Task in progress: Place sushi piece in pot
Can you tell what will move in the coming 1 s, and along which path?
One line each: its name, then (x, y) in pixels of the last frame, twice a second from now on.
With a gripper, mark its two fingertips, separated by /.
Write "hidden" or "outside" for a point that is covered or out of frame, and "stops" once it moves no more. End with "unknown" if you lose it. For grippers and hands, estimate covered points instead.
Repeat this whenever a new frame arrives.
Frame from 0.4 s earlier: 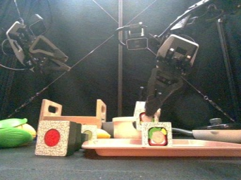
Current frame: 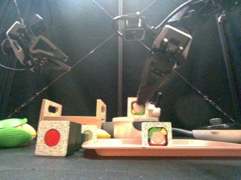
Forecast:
toy sushi piece with multicolored filling: (138, 108) (124, 99) (125, 109)
right gripper: (140, 105)/(139, 105) (125, 96)/(125, 97) (126, 106)/(127, 107)

